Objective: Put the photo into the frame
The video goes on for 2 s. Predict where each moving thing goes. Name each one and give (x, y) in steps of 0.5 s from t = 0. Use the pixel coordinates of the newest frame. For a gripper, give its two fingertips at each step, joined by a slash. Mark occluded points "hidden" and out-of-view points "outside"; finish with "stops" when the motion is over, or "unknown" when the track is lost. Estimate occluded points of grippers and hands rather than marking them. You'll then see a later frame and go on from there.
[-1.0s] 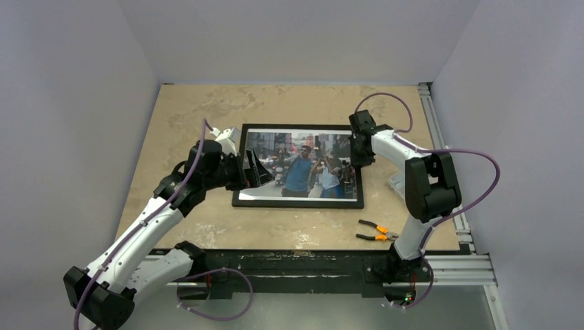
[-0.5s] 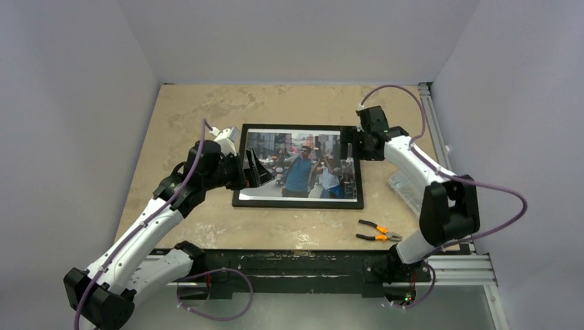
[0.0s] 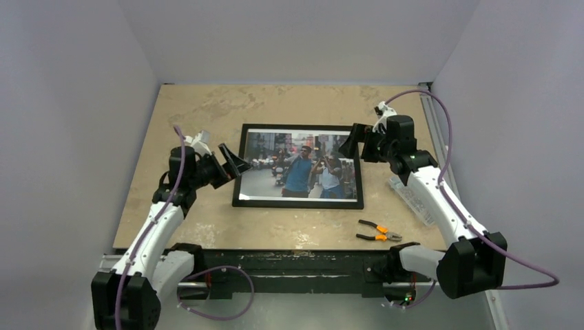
robot's left gripper: (236, 174)/(251, 165) (194, 169)/(215, 160) (180, 174)/(204, 164) (189, 163)/(215, 160) (188, 155)/(214, 152)
robot's right gripper: (341, 148)/(362, 151) (358, 162)/(381, 164) (369, 168)/(394, 169) (380, 157)/(403, 161) (378, 153)/(401, 157)

